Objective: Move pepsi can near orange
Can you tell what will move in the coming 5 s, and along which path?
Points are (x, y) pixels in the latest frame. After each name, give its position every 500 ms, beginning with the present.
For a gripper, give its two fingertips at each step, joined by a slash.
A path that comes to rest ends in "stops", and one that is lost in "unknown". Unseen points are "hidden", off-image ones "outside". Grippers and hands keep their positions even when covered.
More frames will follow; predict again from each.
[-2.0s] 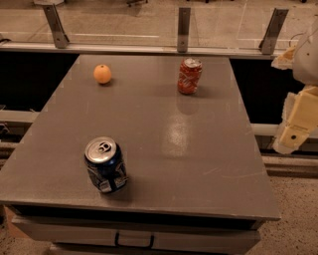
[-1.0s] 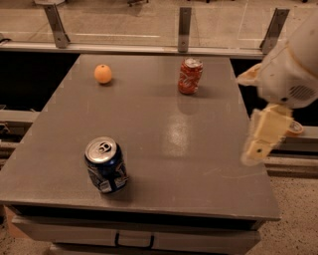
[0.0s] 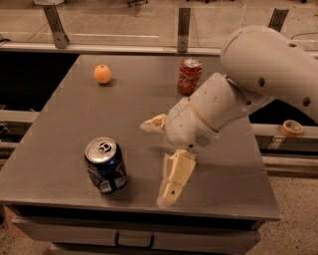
blue Pepsi can: (106, 165) (106, 166) (105, 166) (112, 157) (130, 127) (143, 103) (145, 93) (170, 83) (176, 77) (180, 73) (165, 73)
robot gripper with beige fingers: (163, 204)/(142, 127) (141, 200)/(129, 135) (118, 197)/(116, 144) (109, 184)/(114, 141) (127, 152)/(133, 111) (139, 127)/(147, 88) (141, 115)/(150, 75) (164, 103)/(174, 67) (169, 95)/(179, 62) (172, 89)/(183, 59) (157, 90)/(168, 60)

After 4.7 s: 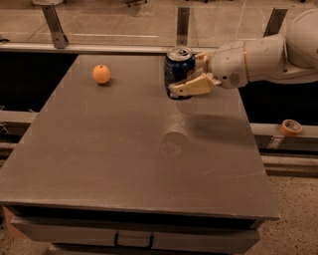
blue Pepsi can: (180, 73) (158, 74) (138, 71) (132, 68) (130, 68) (129, 70) (127, 70) stops
robot gripper with beige fingers: (171, 90)/(182, 59) (150, 90)/(160, 60) (130, 86)/(140, 58) (124, 81)/(135, 56) (122, 80)/(132, 57) (121, 81)/(132, 60) (118, 81)/(128, 61) (110, 84)/(127, 59) (105, 90)/(133, 54) (105, 92)/(140, 52) (101, 91)/(138, 51)

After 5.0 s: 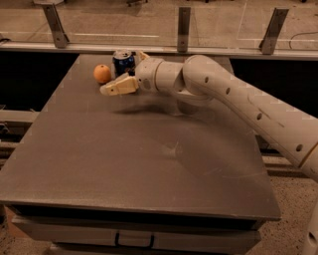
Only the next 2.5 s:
robot gripper with beige fingers: (101, 91)/(138, 51) (96, 88)/(131, 50) (97, 85)/(131, 48) (106, 82)/(143, 42) (148, 64)/(188, 19) (183, 49)/(225, 0)

